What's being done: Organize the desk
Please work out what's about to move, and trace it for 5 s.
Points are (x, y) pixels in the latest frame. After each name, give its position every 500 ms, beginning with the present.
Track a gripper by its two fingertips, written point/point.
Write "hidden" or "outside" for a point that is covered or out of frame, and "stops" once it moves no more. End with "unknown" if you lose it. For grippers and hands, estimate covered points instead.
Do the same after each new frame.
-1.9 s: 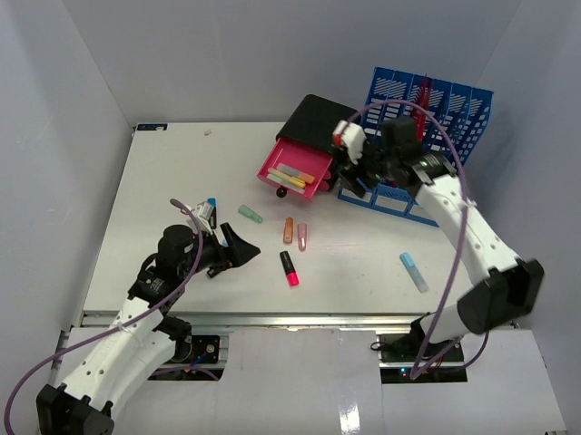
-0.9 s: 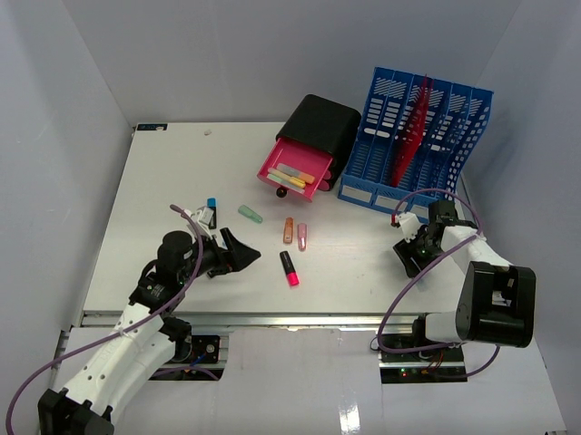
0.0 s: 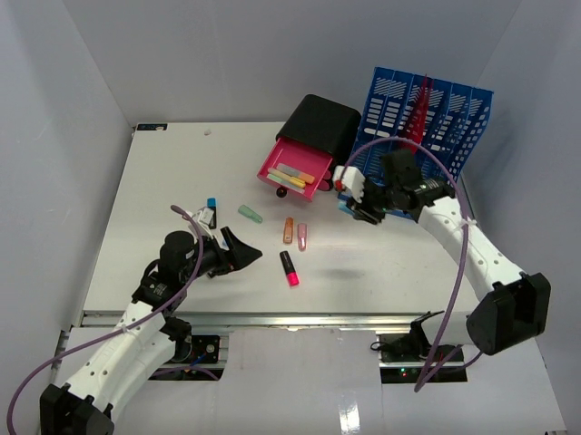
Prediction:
pink drawer with black knob: (295, 169) (295, 169) (295, 169) (295, 169) (295, 169) (298, 162) (302, 154) (309, 142) (313, 135) stops
robot's left gripper: (244, 256)/(261, 252) (243, 255)/(260, 249) (243, 254)/(259, 248) (239, 252)/(256, 247) (234, 254)/(251, 249) (231, 256)/(248, 251) (229, 258)/(247, 253) (229, 258)/(247, 252) (240, 250)/(257, 244) (282, 206)/(294, 198) (302, 174)/(310, 167)
robot's right gripper: (353, 216)/(356, 209) (287, 159)/(290, 151) (296, 156)/(302, 145) (288, 170)/(294, 157) (272, 222)/(271, 220) (272, 221)/(272, 221) (279, 193)/(279, 193) (299, 163)/(299, 162) (290, 180)/(293, 175) (352, 206)/(357, 192) (370, 214)/(374, 201)

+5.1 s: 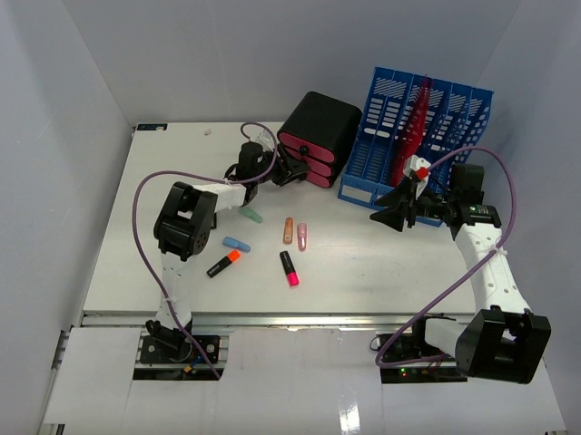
pink drawer with black knob: (312, 150) (312, 150) (304, 163) (297, 172) stops
small translucent pink pen: (302, 237) (302, 237) (302, 237) (302, 237) (302, 237) (302, 237) (302, 237) hidden hidden (299, 185) (299, 185)
robot's left gripper: (302, 173)/(310, 166) (304, 168)/(310, 163) (299, 172)/(304, 168) (290, 193)/(296, 188) (271, 186)/(286, 181) (223, 220)/(242, 216) (213, 246)/(231, 238) (215, 249)/(232, 240) (235, 256)/(252, 247) (251, 242)/(266, 236) (275, 235)/(292, 230)
robot's right gripper: (370, 215)/(374, 202) (369, 215)/(373, 202) (369, 215)/(373, 203) (367, 219)/(370, 207) (326, 247)/(329, 230) (296, 247)/(311, 232) (294, 239)/(310, 229) (299, 235)/(306, 231) (290, 191)/(296, 185) (294, 176)/(302, 167) (318, 180)/(332, 160)

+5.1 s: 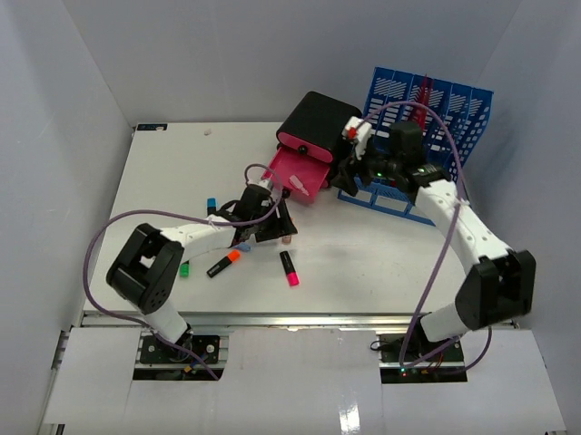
small translucent orange pen: (288, 229) (290, 229) (287, 233) (287, 193) (299, 181) (306, 180) stops
small translucent green pen: hidden hidden hidden (251, 214) (251, 214) (251, 214) (251, 214) (250, 214) (248, 215) (248, 211) (277, 170)
robot's left gripper: (278, 235)/(296, 231) (283, 228)/(298, 227) (282, 232)/(290, 232) (282, 193)/(289, 190) (294, 173)/(309, 162) (263, 178)/(272, 172) (246, 216)/(264, 206) (244, 218)/(260, 208) (241, 218)/(251, 211) (240, 218)/(246, 214) (269, 171)/(274, 165)
robot's right gripper: (329, 183)/(342, 164) (351, 211)/(358, 191) (356, 210)/(362, 189) (358, 211)/(364, 190) (363, 210)/(370, 190) (363, 212)/(369, 193) (363, 212)/(370, 193) (364, 212)/(371, 193) stops

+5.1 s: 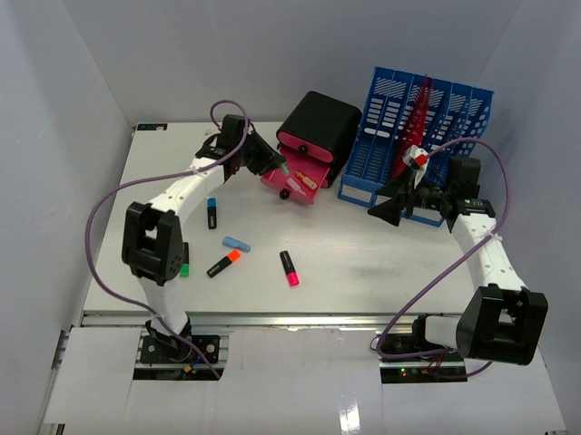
small translucent green pen: (281, 164) (291, 167) (286, 175) (284, 177) (284, 177) (284, 177) hidden (283, 178) hidden (282, 178) (282, 176)
small translucent blue pen: (237, 244) (237, 244) (237, 244) (237, 244) (236, 243) (238, 238) (258, 188) hidden (300, 169) stops
robot's left gripper: (278, 164)/(283, 159) (287, 169)/(299, 154) (236, 170)/(257, 158) (168, 212)/(195, 201) (148, 232)/(175, 217) (158, 240)/(182, 224) (195, 251)/(213, 237) (208, 252)/(225, 238) (214, 251)/(230, 238) (209, 254)/(226, 241) (207, 257)/(225, 244)
robot's right gripper: (367, 210)/(375, 192) (367, 211)/(374, 192) (295, 249)/(294, 224) (248, 263)/(252, 239) (241, 255)/(244, 236) (243, 242)/(244, 236) (261, 198)/(263, 192) (300, 169)/(306, 158) (287, 183)/(293, 161) (270, 225)/(270, 222) (285, 207)/(287, 201)

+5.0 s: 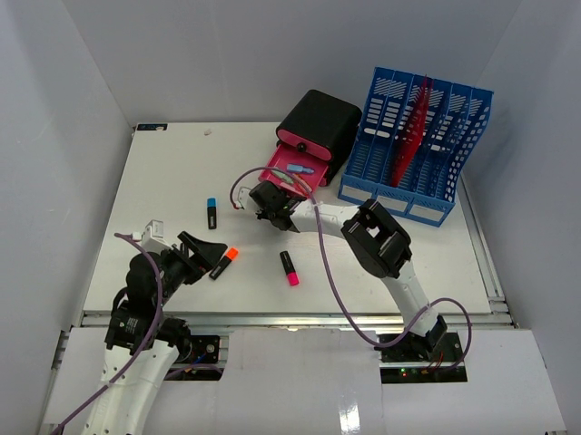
pink drawer with black knob: (294, 173) (308, 154) (312, 145) stops
pink drawer with black knob: (310, 160) (310, 160) hidden (310, 159) (310, 159) (310, 159) (310, 159) (310, 159) (310, 159) (296, 179) (293, 182)
robot's left gripper: (207, 257)/(225, 244) (206, 255)/(224, 243) (222, 246)/(238, 235) (263, 224)/(273, 212) (286, 192)/(294, 180) (292, 184)/(300, 171) (298, 177)/(305, 165) (298, 178)/(304, 168) (299, 173)/(303, 167) (283, 202)/(287, 196) (275, 204)/(285, 192)
robot's right gripper: (285, 206)/(287, 201) (295, 183)/(304, 161) (288, 197)/(296, 172) (333, 206)/(338, 182) (359, 214)/(367, 192) (360, 214)/(367, 192) (362, 212)/(370, 191) (363, 212)/(371, 191) (363, 212)/(371, 191) (362, 217)/(368, 196) (327, 251)/(328, 224)

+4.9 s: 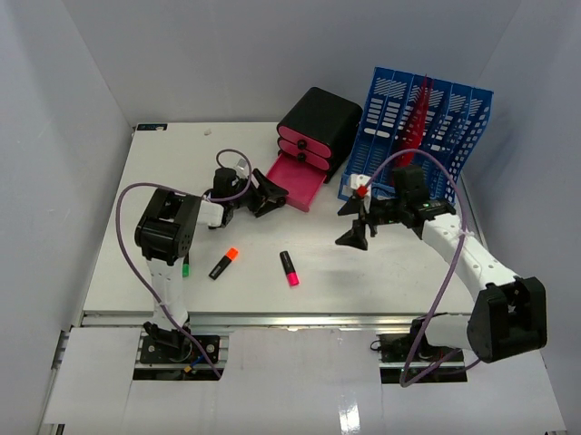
black highlighter with pink cap: (289, 268) (289, 268) (289, 268) hidden hidden hidden hidden hidden (290, 191) stops
robot's left gripper: (277, 204)/(287, 192) (250, 198)/(267, 191) (192, 213)/(216, 207) (186, 235)/(210, 226) (198, 240)/(222, 232) (209, 244)/(233, 237) (213, 250)/(238, 241) (219, 255)/(244, 247) (209, 254)/(236, 254) (214, 261)/(233, 264) (236, 252)/(244, 252)
robot's right gripper: (334, 241)/(337, 215) (297, 271)/(302, 245) (273, 274)/(292, 255) (286, 267)/(293, 259) (286, 247)/(290, 240) (282, 157)/(286, 150) (281, 177)/(288, 165) (284, 193)/(292, 169) (321, 229)/(321, 201) (335, 224)/(335, 194) (340, 224)/(339, 194)

